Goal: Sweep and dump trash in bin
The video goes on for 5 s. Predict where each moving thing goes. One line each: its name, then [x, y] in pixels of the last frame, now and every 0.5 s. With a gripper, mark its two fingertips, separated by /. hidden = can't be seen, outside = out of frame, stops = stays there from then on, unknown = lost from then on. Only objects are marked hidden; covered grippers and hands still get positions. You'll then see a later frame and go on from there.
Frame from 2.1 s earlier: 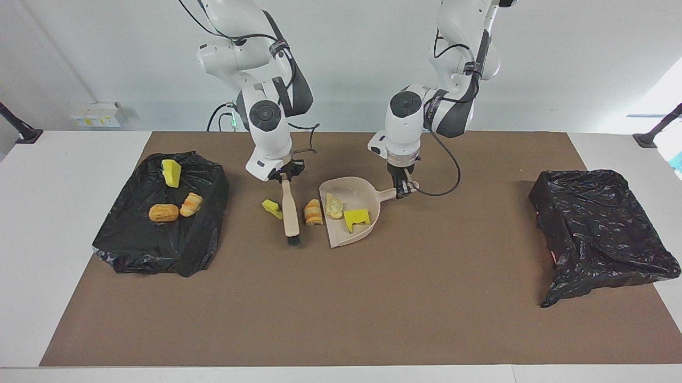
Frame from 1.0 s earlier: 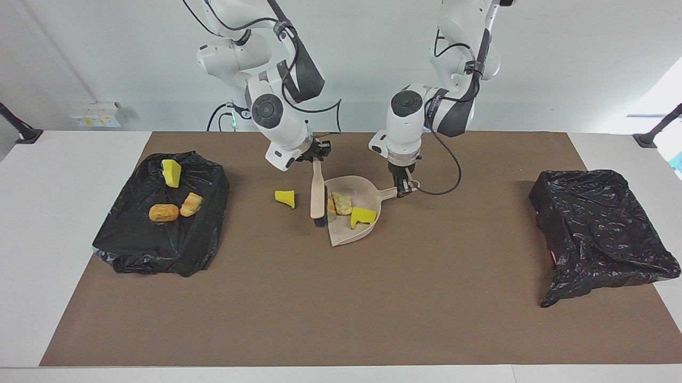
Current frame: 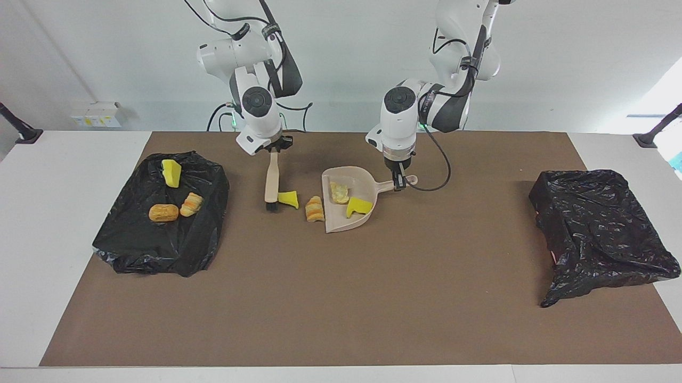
beige hand brush: [272, 179] [324, 178] [324, 172] [313, 165] [314, 155] [329, 147] [335, 147] [343, 151] stops
beige dustpan: [352, 197] [351, 195] [353, 198] [358, 205] [364, 212] [391, 226] [419, 223] [445, 216] [510, 207] [548, 202] [587, 207]
yellow-green sponge piece: [288, 199] [334, 199] [334, 202] [334, 207] [342, 214] [370, 228] [397, 223] [422, 214] [485, 204] [523, 199] [558, 207]
striped croissant piece: [314, 210] [343, 212] [346, 215] [354, 222] [363, 230] [393, 248] [420, 246] [443, 240] [507, 230] [546, 223] [587, 228]
notched yellow sponge piece: [358, 206] [361, 200] [363, 203] [369, 209] [377, 215] [406, 231] [433, 229] [459, 224] [523, 217] [561, 211] [604, 213]
pale yellow food scrap: [339, 191] [342, 188] [343, 191] [347, 197] [354, 204] [381, 217] [407, 212] [433, 204] [495, 194] [533, 190] [571, 197]
robot's left gripper: [395, 181]/[397, 189] [394, 180]/[396, 187] [396, 182]/[398, 190] [401, 185]/[405, 193] [413, 195]/[417, 203] [438, 209]/[444, 217] [471, 203]/[476, 212] [520, 204]/[525, 214] [564, 195]/[569, 205] [611, 187]/[617, 197] outside
robot's right gripper: [288, 156]/[295, 156] [324, 149]/[332, 148] [316, 142]/[323, 141] [300, 134]/[308, 133] [320, 119]/[328, 119] [326, 121]/[334, 121] [331, 122]/[339, 121] [340, 131]/[347, 131] [340, 131]/[347, 131] [336, 132]/[350, 132] [331, 133]/[357, 132]

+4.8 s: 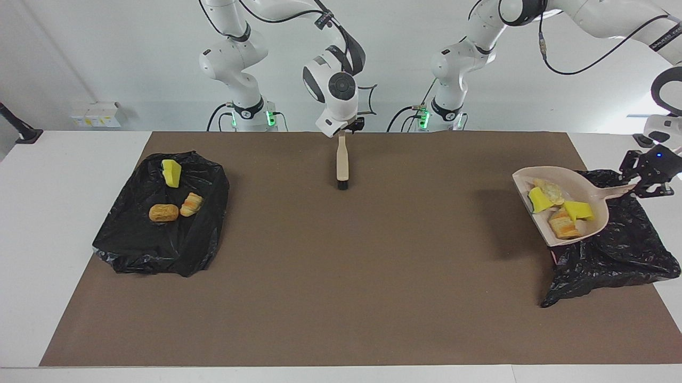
beige dustpan: [563, 203] [635, 215] [642, 209] [646, 201] [633, 190] [591, 202] [520, 216] [452, 220] [408, 221] [369, 239] [352, 249]
yellow-green sponge piece: [539, 200] [596, 220] [597, 221] [598, 223] [601, 223] hidden [601, 223] stops
striped croissant piece: [563, 223] [636, 236] [628, 238] [621, 240] stops
notched yellow sponge piece: [578, 211] [655, 217] [641, 215] [627, 214] [613, 214] hidden [613, 214] stops
pale yellow food scrap: [550, 191] [614, 207] [607, 209] [604, 210] [616, 211] hidden [617, 211] stops
robot's left gripper: [659, 185]/[667, 194] outside outside outside outside [609, 160]/[620, 168] [537, 172]/[547, 178] [467, 166]/[478, 170] [409, 163]/[420, 165] [362, 197]/[372, 198] [342, 202]/[354, 203]
robot's right gripper: [333, 133]/[358, 131] [314, 132]/[341, 131] [275, 137]/[304, 138] [240, 140]/[271, 141] [207, 142]/[241, 145] [177, 138]/[214, 140] [155, 136]/[193, 137] [154, 136]/[193, 137] [154, 122]/[193, 122] stops

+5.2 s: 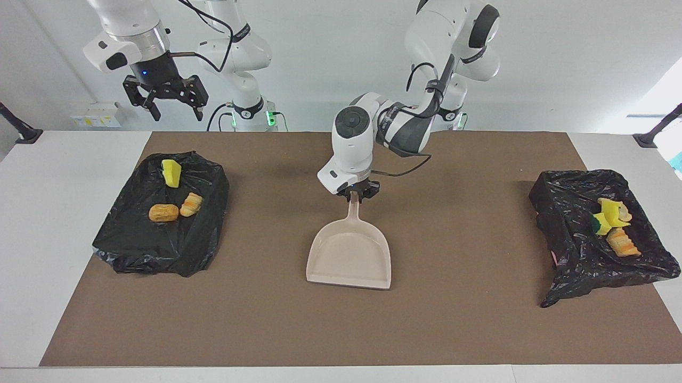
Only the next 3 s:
robot's left gripper: [341, 201]/[361, 202] [386, 211]/[419, 211] [472, 204]/[509, 208] [529, 188]/[566, 192] [527, 166]/[565, 170] [527, 142]/[566, 146] [527, 141]/[565, 145]

